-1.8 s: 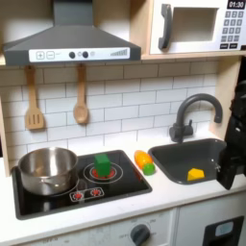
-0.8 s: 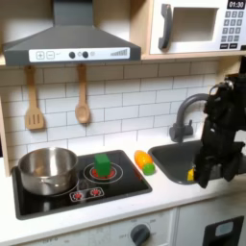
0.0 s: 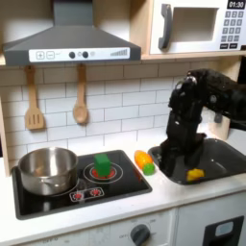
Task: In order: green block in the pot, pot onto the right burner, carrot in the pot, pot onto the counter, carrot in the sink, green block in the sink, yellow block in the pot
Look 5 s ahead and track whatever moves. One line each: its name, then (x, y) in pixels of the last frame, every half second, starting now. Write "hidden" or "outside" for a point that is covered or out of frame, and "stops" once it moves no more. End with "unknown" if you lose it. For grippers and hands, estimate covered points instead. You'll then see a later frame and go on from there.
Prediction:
gripper: (179, 167) (164, 166) (146, 160) (131, 157) (116, 156) (108, 154) (106, 153) (103, 154) (105, 157) (105, 163) (105, 166)

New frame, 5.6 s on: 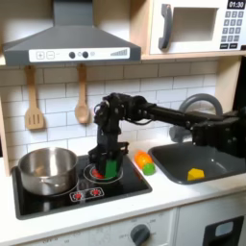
green block: (110, 168) (115, 158) (115, 151) (100, 142) (84, 142) (73, 145) (63, 148) (41, 168) (37, 172) (37, 172) (39, 173)
gripper: (107, 168) (113, 157) (112, 149) (97, 141) (81, 141) (66, 144) (59, 146) (58, 148) (58, 154) (58, 163) (61, 170)

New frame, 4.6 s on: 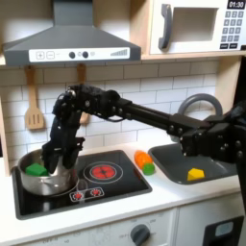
green block: (37, 172) (40, 173) (48, 174) (58, 172) (65, 170) (69, 169) (71, 169) stops
steel pot: (48, 171) (51, 172) (59, 174) (68, 172) (76, 170) (80, 170) (81, 170) (82, 170) stops
gripper: (58, 164) (62, 171) (74, 173) (86, 171) (91, 171) (94, 173) (95, 168) (97, 157) (111, 147) (132, 146) (144, 146)

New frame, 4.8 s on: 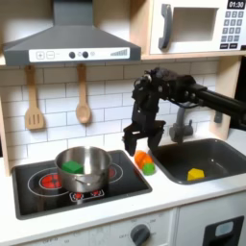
toy carrot: (145, 162) (145, 162) (145, 162) (145, 162) (145, 162) (145, 163) (145, 164) (145, 164) (143, 155) (136, 145) (122, 140)
gripper: (140, 147) (149, 146) (150, 149) (147, 152) (145, 156) (144, 163) (143, 165) (143, 164) (142, 153) (133, 143) (118, 139)

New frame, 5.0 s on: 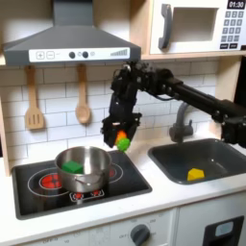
green block: (72, 168) (72, 168) (72, 168) (72, 168) (72, 168) (74, 168) (80, 166) (90, 166) (101, 167) (111, 167) (117, 167)
steel pot: (83, 169) (83, 169) (83, 169) (83, 169) (83, 169) (85, 169) (91, 168) (100, 168) (114, 170) (125, 172) (131, 172)
toy carrot: (122, 140) (106, 142) (95, 149) (92, 161) (93, 165) (96, 166) (102, 166) (111, 166) (125, 170) (135, 172) (141, 171)
gripper: (118, 139) (102, 139) (91, 147) (87, 153) (89, 160) (93, 165) (101, 165) (110, 165) (122, 169) (134, 170) (140, 171)

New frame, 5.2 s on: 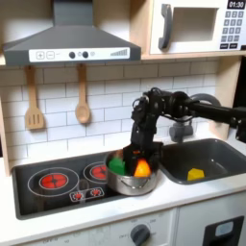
green block: (118, 166) (123, 168) stops
toy carrot: (142, 170) (144, 155) (159, 143) (183, 138) (194, 140) (191, 139) (188, 146) (183, 167) (182, 171) stops
gripper: (140, 168) (138, 150) (154, 139) (181, 134) (195, 136) (190, 134) (187, 134) (185, 134) (163, 130) (144, 139) (138, 140)

